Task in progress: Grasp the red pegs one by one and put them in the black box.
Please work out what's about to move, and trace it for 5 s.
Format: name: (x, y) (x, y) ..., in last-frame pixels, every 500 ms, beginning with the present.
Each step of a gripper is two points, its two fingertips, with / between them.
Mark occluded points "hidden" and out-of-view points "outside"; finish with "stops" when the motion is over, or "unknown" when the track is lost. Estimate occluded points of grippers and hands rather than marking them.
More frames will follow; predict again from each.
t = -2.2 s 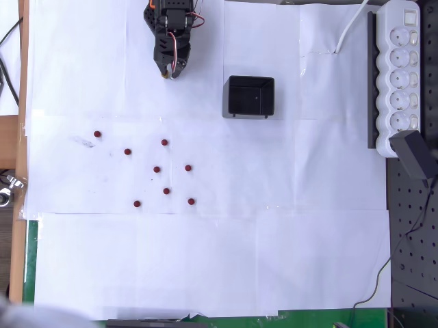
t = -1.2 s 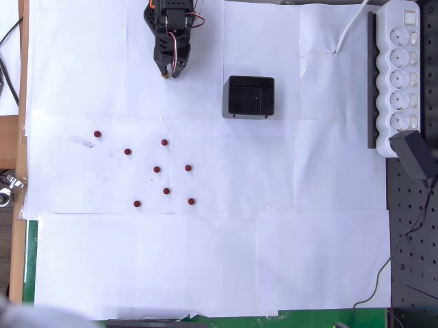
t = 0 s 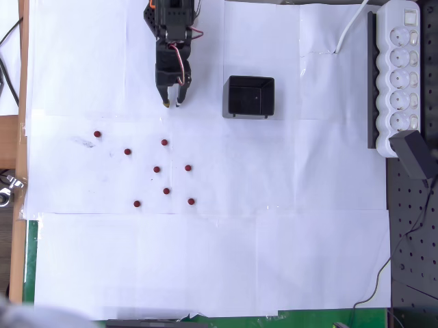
red peg: (164, 142) (164, 142) (164, 142) (164, 142) (164, 142) (164, 142) (165, 138) (175, 126) (220, 109) (256, 97) (257, 110)
black robot gripper: (167, 105)/(178, 105) (165, 112)/(181, 113) (162, 124)/(181, 125) (160, 135)/(178, 137) (159, 140)/(176, 142) (159, 143)/(173, 145) (160, 138)/(170, 140) (170, 126)/(180, 128) (214, 109)/(224, 109) (249, 96)/(260, 95) (244, 102)/(261, 102)

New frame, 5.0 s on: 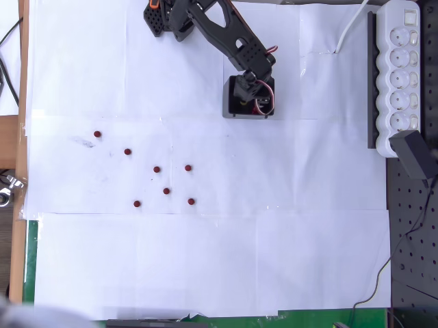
red peg: (188, 167) (188, 167) (188, 167) (188, 167) (188, 167) (188, 167) (188, 167) (191, 158) (195, 143) (200, 127) (248, 96)
black robot gripper: (244, 102)/(261, 102) (211, 107)/(230, 111) (162, 112)/(181, 115) (172, 129)/(191, 131) (183, 146)/(201, 146) (185, 158)/(203, 158) (182, 165)/(199, 165) (183, 157)/(199, 158) (189, 142)/(202, 143) (195, 126)/(205, 128) (242, 95)/(253, 95)

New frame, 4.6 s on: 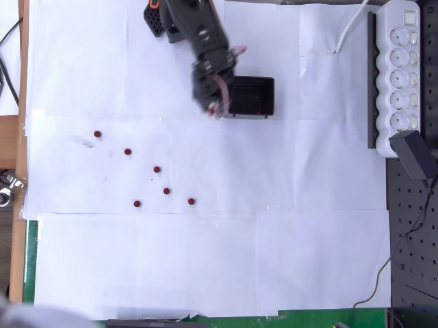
red peg: (259, 113) (259, 113) hidden (249, 98) stops
red peg: (212, 111) (257, 92) hidden (242, 96) stops
black robot gripper: (207, 111)/(217, 113) (251, 91)/(261, 91) (246, 102)/(262, 104) (195, 117)/(215, 120) (169, 131)/(189, 135) (160, 148)/(178, 152) (154, 161)/(172, 165) (151, 165)/(169, 169) (149, 167)/(168, 170) (149, 168)/(162, 170) (148, 162)/(158, 164)

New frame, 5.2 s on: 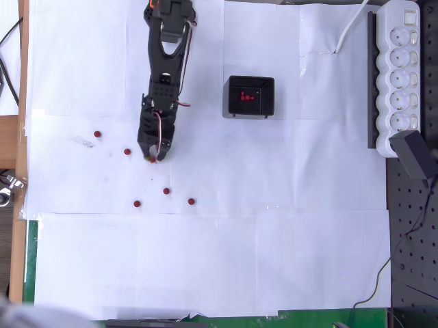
red peg: (153, 159) (211, 117) (250, 96) (244, 105) stops
red peg: (127, 152) (127, 152) (127, 152) (127, 152) (127, 152) (127, 152) (127, 152) (127, 152) (127, 152) (130, 148) (174, 126)
black robot gripper: (147, 158)/(157, 161) (206, 115)/(216, 118) (245, 94)/(256, 97) (239, 100)/(259, 105) (212, 111)/(234, 115) (144, 123)/(164, 128) (128, 132)/(146, 138) (123, 144)/(141, 150) (122, 148)/(136, 153) (125, 146)/(135, 150) (169, 124)/(179, 128)

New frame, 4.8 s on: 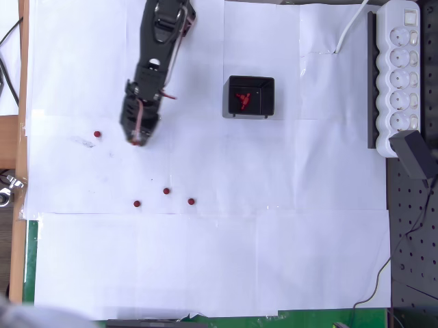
red peg: (136, 143) (231, 102) (238, 103) stops
black robot gripper: (131, 140)/(140, 144) (226, 100)/(236, 103) (233, 100)/(245, 103) (234, 101)/(253, 106) (185, 109)/(206, 115) (134, 116)/(154, 125) (105, 120)/(123, 132) (96, 125)/(114, 137) (94, 129)/(112, 141) (93, 130)/(110, 142) (92, 130)/(108, 142)

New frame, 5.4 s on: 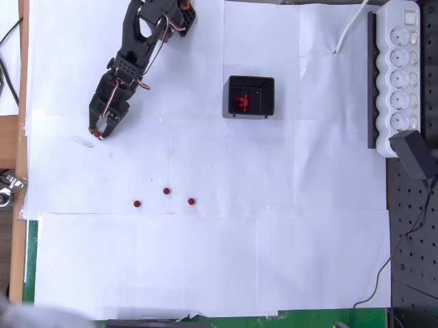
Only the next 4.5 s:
red peg: (97, 134) (107, 131) (188, 110) (250, 97) (251, 105) stops
black robot gripper: (92, 131)/(101, 138) (103, 128)/(112, 133) (182, 109)/(192, 111) (244, 98)/(255, 97) (244, 101)/(261, 102) (221, 124)/(239, 126) (193, 154)/(211, 154) (184, 175)/(201, 175) (184, 188)/(201, 188) (182, 197)/(198, 196)

